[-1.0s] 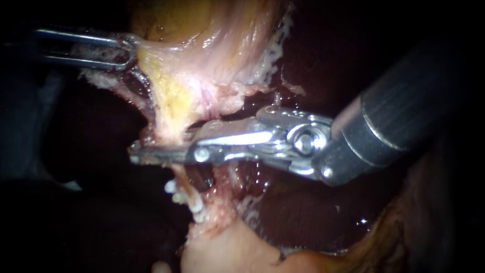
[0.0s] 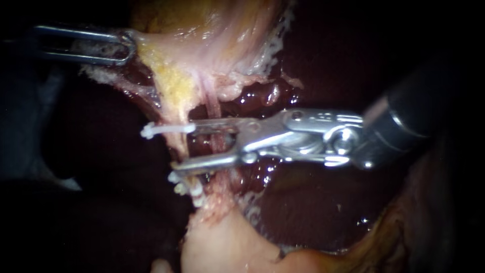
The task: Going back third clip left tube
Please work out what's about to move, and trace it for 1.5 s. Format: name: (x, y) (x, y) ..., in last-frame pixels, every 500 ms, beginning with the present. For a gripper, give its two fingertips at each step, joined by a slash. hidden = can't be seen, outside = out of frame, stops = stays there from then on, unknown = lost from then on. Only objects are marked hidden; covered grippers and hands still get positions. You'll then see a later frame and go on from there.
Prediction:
white surgical clip: (167, 130) (165, 130) (178, 132) (191, 133)
yellowish gallbladder with tubes: (202, 61) (201, 61) (210, 61) (220, 62)
left gripper: (136, 50)/(133, 42) (136, 51)/(133, 42) (155, 56)/(152, 48) (174, 62)/(172, 54)
right gripper: (189, 126)/(174, 168) (255, 136)/(255, 187) (271, 132)/(272, 184) (288, 129)/(289, 181)

